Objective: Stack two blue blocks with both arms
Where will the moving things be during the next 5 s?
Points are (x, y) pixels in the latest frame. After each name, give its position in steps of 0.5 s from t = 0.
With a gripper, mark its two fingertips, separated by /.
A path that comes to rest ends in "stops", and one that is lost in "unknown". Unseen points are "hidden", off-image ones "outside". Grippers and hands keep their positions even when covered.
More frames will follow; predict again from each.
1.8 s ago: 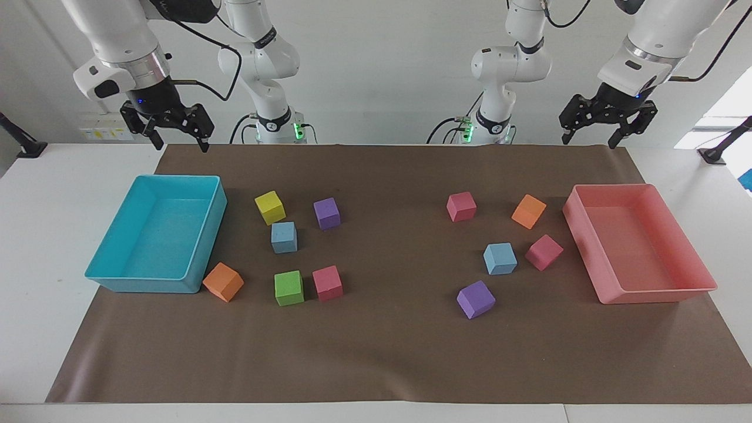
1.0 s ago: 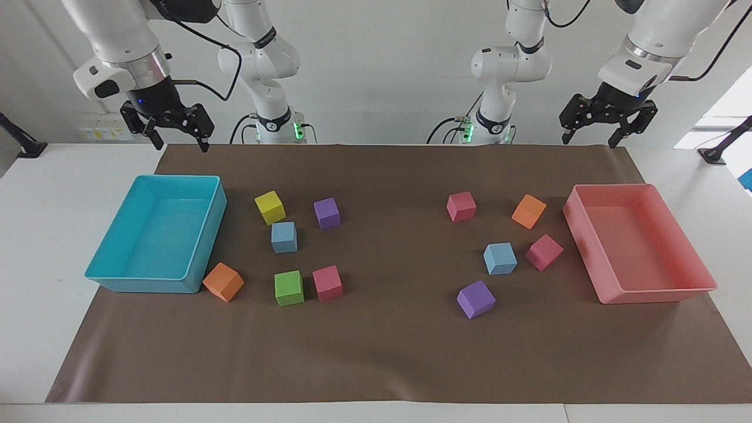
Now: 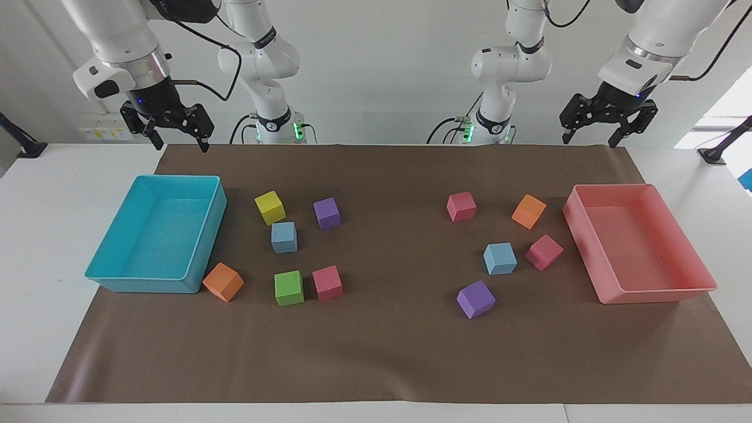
robot's right gripper: (161, 147)/(203, 149) (161, 147)/(203, 149) (161, 147)/(203, 149) (160, 146)/(202, 149) (166, 147)/(207, 148) (161, 146)/(202, 148) (167, 146)/(207, 148) (193, 183)/(232, 183) (246, 221)/(281, 222) (256, 229)/(289, 228) (265, 241)/(296, 240)

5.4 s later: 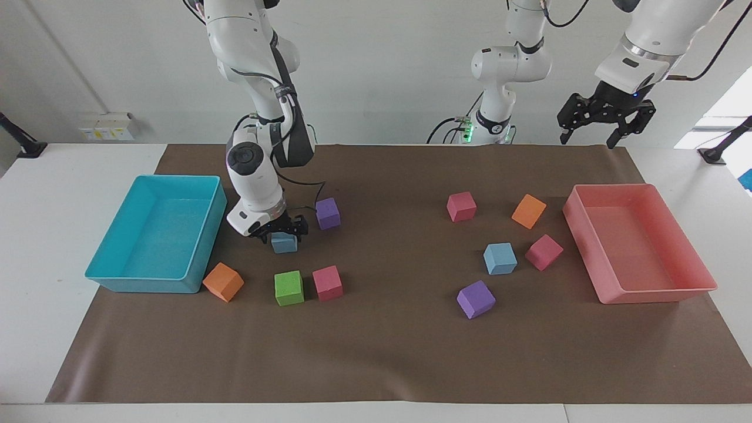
light blue block: (284, 237) (284, 237) (287, 237) (284, 232) (302, 231) (353, 238) (382, 242) (392, 244) (399, 244) stops
robot's right gripper: (267, 241)/(299, 239) (273, 241)/(296, 239) (279, 241)/(297, 240) (274, 230)/(294, 228) (303, 228)/(324, 229) (344, 239)/(364, 242) (373, 242)/(392, 244) (381, 245)/(400, 246) (391, 247)/(410, 248) (392, 247)/(410, 247) (379, 246)/(412, 247)

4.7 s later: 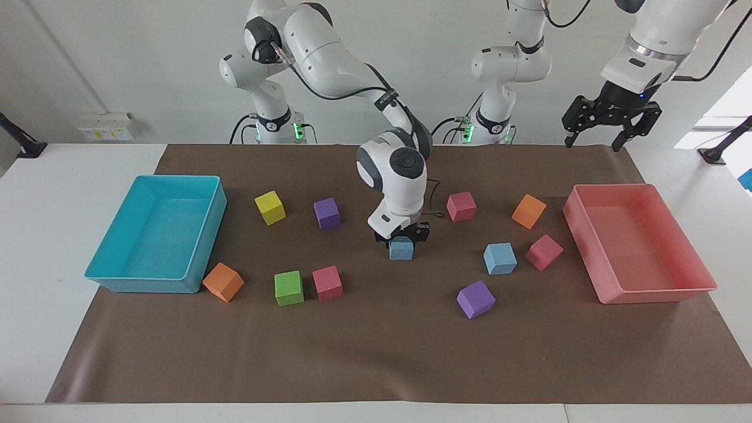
light blue block: (501, 258) (501, 258) (501, 258) (501, 258) (501, 258) (501, 258) (501, 258) (501, 258) (499, 258) (506, 254) (500, 239)
robot's left gripper: (571, 145)/(615, 148) (571, 147)/(614, 150) (556, 178)/(599, 180) (532, 213)/(570, 214) (499, 250)/(533, 249) (496, 259)/(529, 258) (490, 260)/(522, 259) (483, 257)/(514, 257) (488, 259)/(508, 259) (495, 254)/(514, 254) (493, 235)/(514, 236)
robot's right gripper: (389, 247)/(411, 247) (376, 240)/(409, 240) (371, 220)/(405, 217) (361, 238)/(391, 228) (363, 238)/(372, 235) (366, 239)/(367, 239) (367, 240)/(367, 240) (369, 243)/(369, 243) stops

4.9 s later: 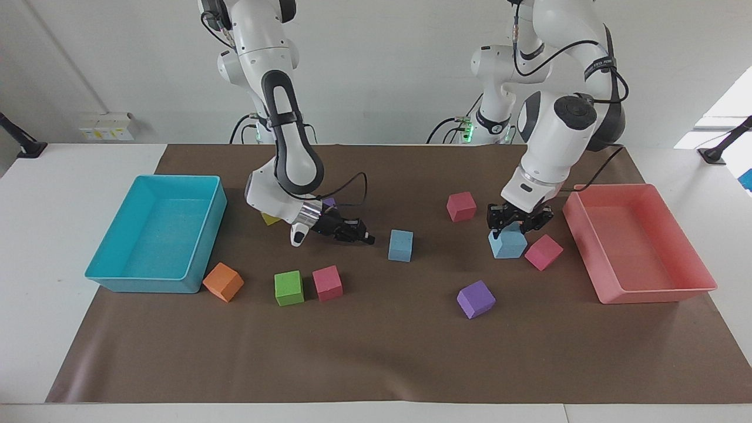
light blue block: (508, 241) (470, 231) (433, 231) (410, 231) (404, 230) stops
robot's left gripper: (497, 239)/(517, 239) (458, 227)/(480, 230) (410, 227)/(430, 229) (404, 229)/(424, 232) (392, 227)/(411, 230) stops

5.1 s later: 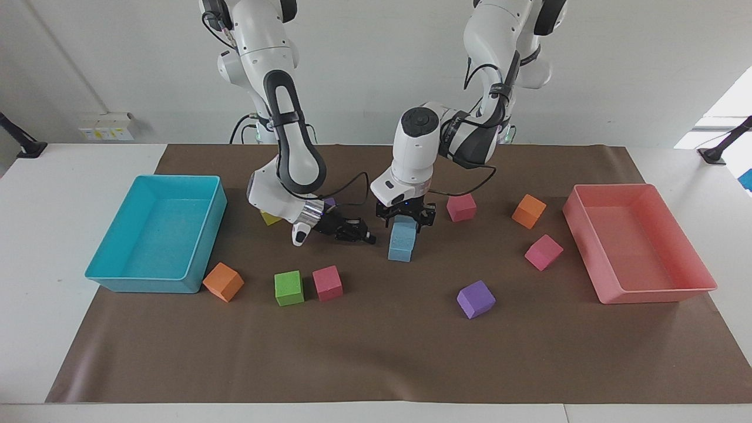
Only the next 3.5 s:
robot's left gripper: (388, 228)/(416, 233) (385, 227)/(419, 233) (411, 207)/(448, 212) (470, 184)/(508, 189) (540, 172)/(582, 175) (579, 143)/(624, 144) stops
robot's right gripper: (374, 242)/(374, 242) (374, 242)/(374, 242) (366, 243)/(366, 242) (329, 241)/(343, 236) (273, 222)/(304, 217) (225, 203)/(262, 201) (167, 166)/(206, 168) (124, 137)/(165, 141)

